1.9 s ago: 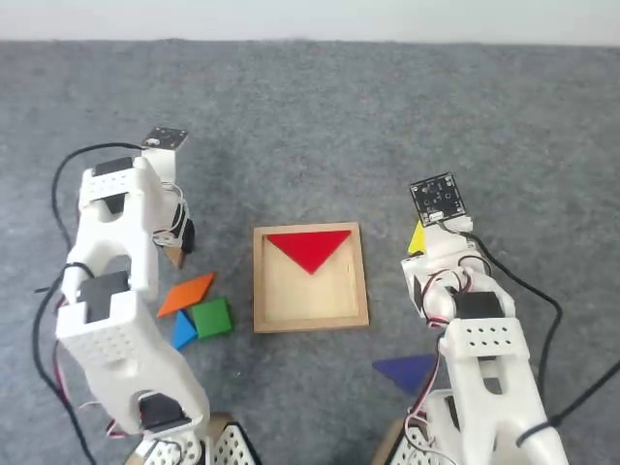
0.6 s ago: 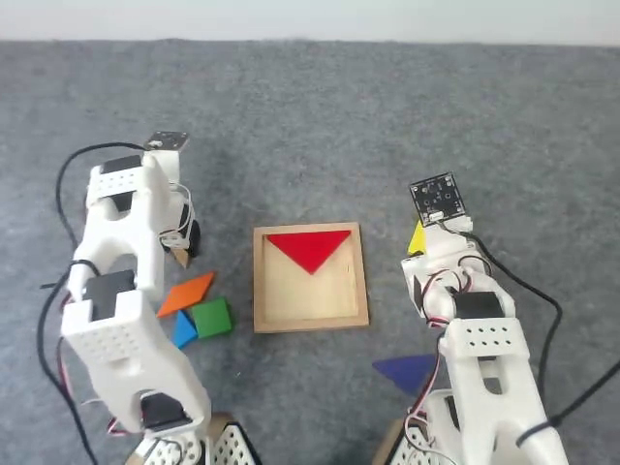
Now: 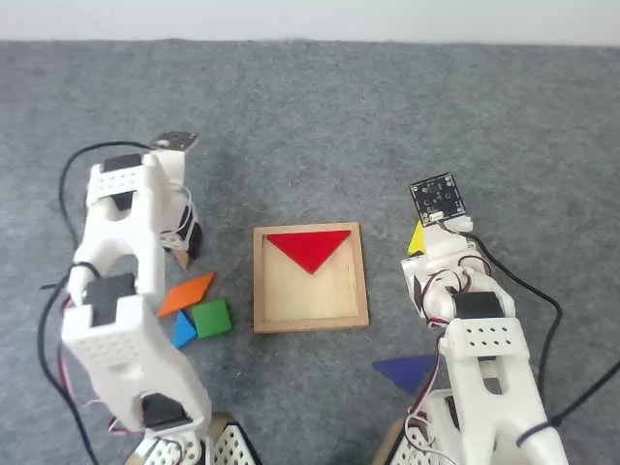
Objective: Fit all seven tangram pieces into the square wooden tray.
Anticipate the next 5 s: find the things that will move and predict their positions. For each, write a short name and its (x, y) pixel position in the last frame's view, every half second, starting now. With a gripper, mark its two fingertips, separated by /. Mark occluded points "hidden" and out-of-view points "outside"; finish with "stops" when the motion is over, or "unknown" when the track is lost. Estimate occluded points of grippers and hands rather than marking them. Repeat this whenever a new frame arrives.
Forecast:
small tan triangle: (181, 252) (219, 262) hidden hidden hidden (285, 294) (285, 294) hidden hidden hidden (280, 309)
left gripper: (170, 250)/(193, 256) (209, 255)/(228, 267) (248, 266)/(260, 284) (271, 278)/(277, 298) (229, 275)/(245, 287) (187, 272)/(214, 275) (137, 308)/(158, 309) (117, 328)/(135, 328) stops
right gripper: (434, 271)/(445, 268) (434, 271)/(445, 268) (434, 271)/(445, 268) (432, 272)/(443, 269) (423, 275)/(434, 271) (414, 277)/(425, 274) (344, 285)/(352, 278) (295, 290)/(302, 282) (284, 301)/(290, 293) (285, 310)/(291, 302) (294, 300)/(299, 293)

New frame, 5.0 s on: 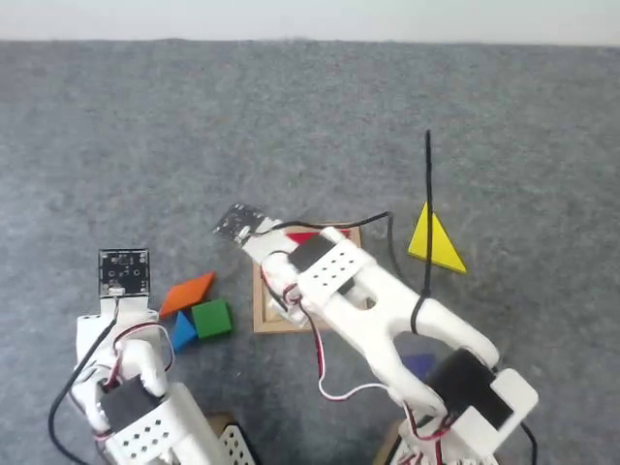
purple triangle: (408, 371) (408, 371) (408, 371) (408, 371) (408, 371) (408, 371) (408, 371) (408, 371) (408, 371) (405, 368) (396, 360)
right gripper: (294, 300)/(299, 293) (288, 305)/(294, 297) (292, 305)/(298, 297) (329, 283)/(336, 275) (348, 281)/(356, 274) (328, 307)/(335, 299) (310, 316)/(316, 308) (326, 305)/(332, 298) (375, 336)/(377, 324) (407, 361)/(406, 344) (401, 362)/(400, 338)

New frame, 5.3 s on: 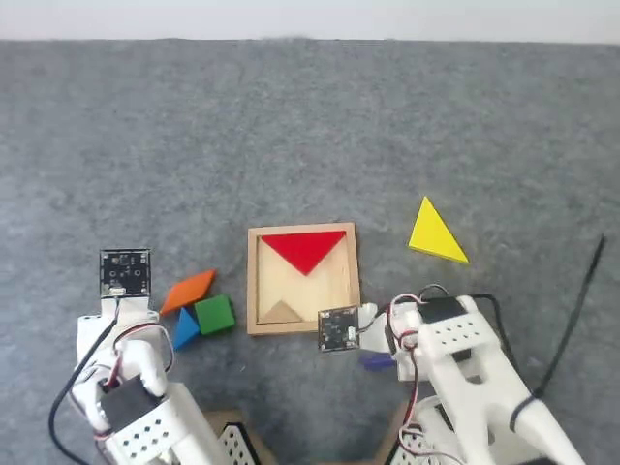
purple triangle: (391, 356) (383, 349) (373, 345) hidden (370, 350) stops
right gripper: (398, 362)/(396, 334) (394, 360)/(389, 320) (387, 359)/(377, 306) (375, 356)/(381, 295) (367, 353)/(389, 286) (357, 347)/(387, 317) (353, 343)/(385, 327) (354, 343)/(386, 331) (356, 344)/(387, 338) stops

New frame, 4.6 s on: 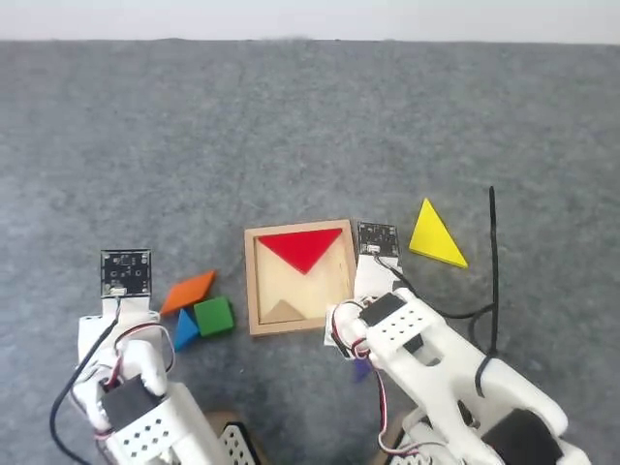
right gripper: (353, 340)/(385, 340) (353, 342)/(385, 341) (348, 356)/(379, 352) (348, 356)/(379, 352) (346, 360)/(374, 356) (346, 360)/(374, 356) (345, 362)/(373, 356) stops

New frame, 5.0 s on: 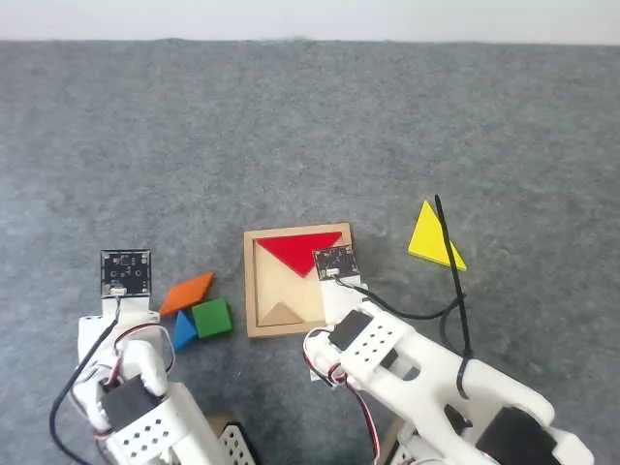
purple triangle: hidden hidden hidden hidden hidden (358, 364) (358, 367) (350, 360) (331, 332) (322, 304) (321, 300)
right gripper: (345, 366)/(372, 360) (346, 367)/(373, 361) (347, 367)/(373, 361) (347, 368)/(373, 360) (347, 368)/(373, 360) (347, 369)/(373, 361) (347, 370)/(372, 362) (339, 361)/(365, 355) (320, 331)/(346, 330) (311, 297)/(336, 308) (311, 292)/(335, 305)

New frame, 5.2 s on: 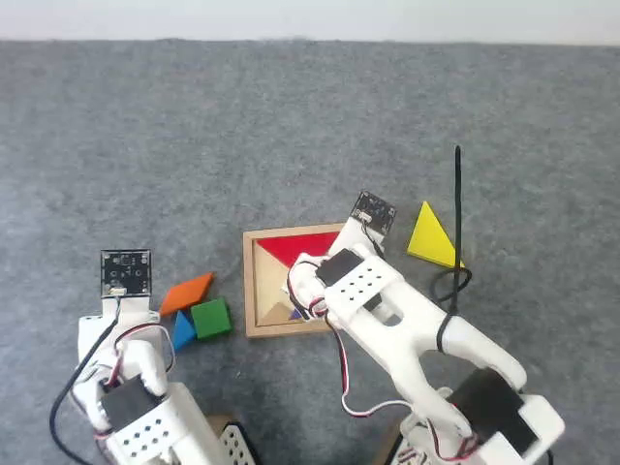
purple triangle: (321, 302) (331, 301) (331, 302) (331, 302) hidden hidden hidden hidden (334, 305) stops
right gripper: (311, 294)/(334, 307) (320, 293)/(343, 308) (325, 288)/(349, 300) (328, 295)/(347, 292) (324, 305)/(337, 299) (322, 312)/(331, 304) (317, 307)/(325, 299) (319, 305)/(327, 297) (331, 301)/(340, 293) (353, 283)/(362, 277) (372, 267)/(382, 262)

